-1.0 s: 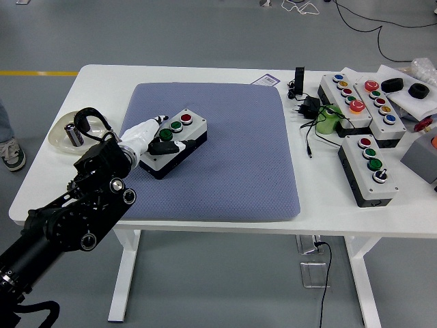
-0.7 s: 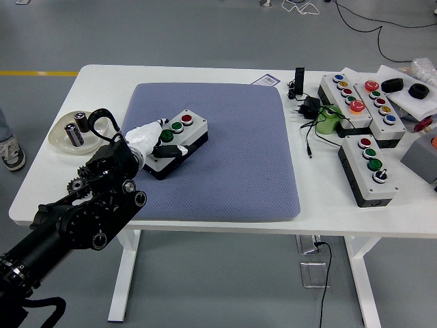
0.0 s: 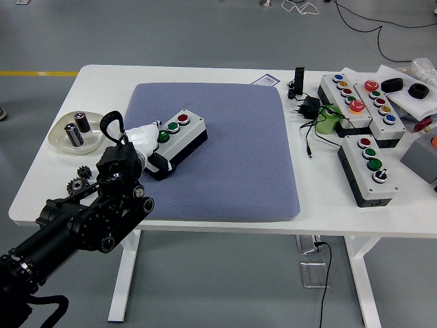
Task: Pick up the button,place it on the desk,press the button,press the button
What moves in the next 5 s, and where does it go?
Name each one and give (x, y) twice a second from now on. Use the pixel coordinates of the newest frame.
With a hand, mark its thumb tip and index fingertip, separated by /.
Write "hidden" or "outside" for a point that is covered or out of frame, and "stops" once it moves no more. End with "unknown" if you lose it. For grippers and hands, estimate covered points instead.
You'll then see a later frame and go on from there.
grey button box with red and green buttons: (173, 143) (175, 142) (186, 141) (197, 145) (194, 156) (186, 154) stops
white and black robot hand: (172, 168)/(160, 123) (175, 163)/(163, 122) (181, 163)/(178, 120) (185, 164)/(196, 122) (180, 174)/(196, 133) (173, 172)/(189, 133) (171, 172)/(193, 128) (173, 161)/(195, 118) (176, 149)/(198, 104) (179, 151)/(197, 123) (178, 155)/(194, 136)

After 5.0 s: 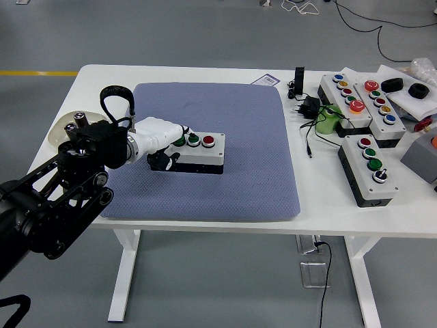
white and black robot hand: (178, 155)/(194, 136) (181, 163)/(197, 141) (198, 154)/(214, 133) (197, 161)/(211, 140) (193, 169)/(208, 146) (192, 143)/(208, 119) (171, 104)/(167, 72) (125, 61)/(121, 60) (94, 59)/(111, 69) (90, 60)/(108, 70) (82, 58)/(101, 68)

